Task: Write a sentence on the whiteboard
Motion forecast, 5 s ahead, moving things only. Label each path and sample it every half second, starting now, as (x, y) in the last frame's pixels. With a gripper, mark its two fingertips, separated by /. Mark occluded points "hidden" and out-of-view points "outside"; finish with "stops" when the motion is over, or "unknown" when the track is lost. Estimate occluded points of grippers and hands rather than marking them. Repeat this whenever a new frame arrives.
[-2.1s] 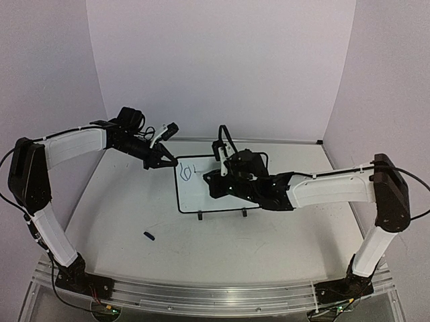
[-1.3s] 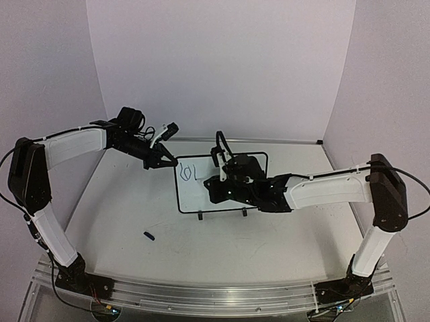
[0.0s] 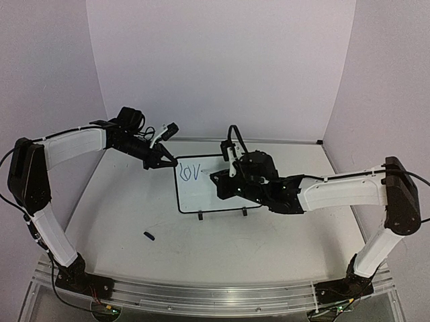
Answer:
white marker pen: (214, 176) (213, 177) (214, 175) (216, 172) (216, 174) (214, 178) (213, 181) (218, 179) (226, 173) (225, 186) (234, 186)
right gripper: (210, 176)/(211, 174) (209, 177)/(211, 175) (211, 176)/(212, 173) (212, 173)/(213, 170) (212, 174)/(213, 172) (210, 178)/(212, 176) (209, 182)/(211, 179) (214, 180)/(216, 177) (222, 174)/(223, 171) (221, 187)/(222, 184) (230, 187)/(231, 185)

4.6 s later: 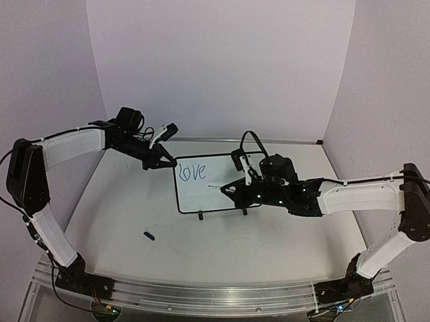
white marker pen: (225, 189) (236, 184) (241, 178) (240, 173) (236, 168) (234, 169) (233, 174) (234, 178) (236, 175) (237, 180) (239, 178)
right gripper: (220, 190)/(222, 187) (232, 185)/(233, 182) (237, 179)/(239, 176) (236, 174)/(238, 171) (232, 169)/(234, 166) (230, 170)/(231, 167) (229, 175)/(230, 172) (230, 179)/(231, 176) (232, 176)/(233, 173) (233, 180)/(235, 178) (235, 179)/(237, 176)

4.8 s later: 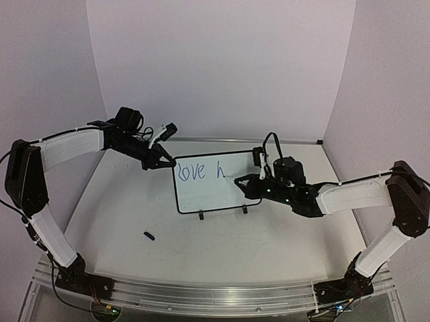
white marker pen: (238, 181) (242, 173) (240, 176) (239, 175) (242, 173) (242, 172) (239, 174) (240, 181) (246, 174) stops
right gripper: (234, 182)/(235, 179) (239, 174)/(240, 171) (237, 177)/(238, 174) (236, 175)/(237, 173) (238, 173)/(240, 171) (238, 172)/(239, 170) (235, 175)/(237, 172) (236, 182)/(238, 179) (242, 175)/(243, 172) stops

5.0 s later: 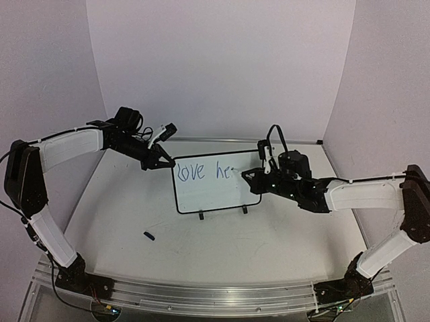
white marker pen: (245, 174) (245, 175) (246, 176) (247, 176) (246, 181) (249, 175) (251, 169) (249, 171) (250, 183) (253, 178) (254, 174)
right gripper: (241, 175)/(243, 172) (242, 176)/(243, 173) (242, 176)/(244, 174) (243, 176)/(244, 173) (242, 182)/(243, 179) (245, 176)/(247, 173) (246, 169)/(248, 166) (246, 171)/(247, 169) (246, 184)/(247, 181) (249, 179)/(250, 176) (250, 174)/(251, 171)

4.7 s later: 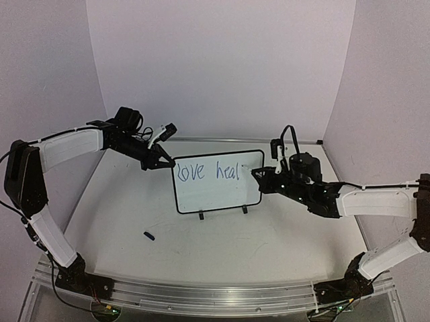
white marker pen: (255, 173) (253, 174) (252, 176) (252, 177) (254, 179) (254, 180) (251, 178) (229, 184) (204, 196) (199, 199) (197, 203)
right gripper: (251, 173)/(253, 170) (249, 174)/(251, 171) (248, 176)/(249, 173) (248, 177)/(249, 174) (251, 179)/(252, 177) (250, 180)/(252, 178) (247, 178)/(248, 176) (225, 185)/(226, 182) (199, 197)/(201, 195) (195, 200)/(196, 197) (193, 204)/(194, 201)

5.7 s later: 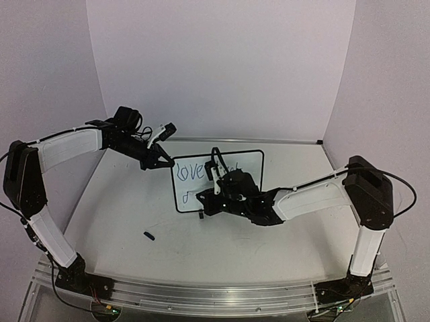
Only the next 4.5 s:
white marker pen: (200, 196) (202, 197) (204, 199) (205, 196) (206, 197) (207, 201) (208, 193) (208, 199) (208, 205) (210, 207)
right gripper: (196, 197)/(197, 194) (198, 198)/(199, 195) (200, 200)/(202, 197) (201, 197)/(202, 194) (202, 198)/(203, 195) (203, 202)/(205, 199) (204, 194)/(206, 191) (204, 200)/(206, 197) (204, 206)/(206, 203) (206, 207)/(207, 205)

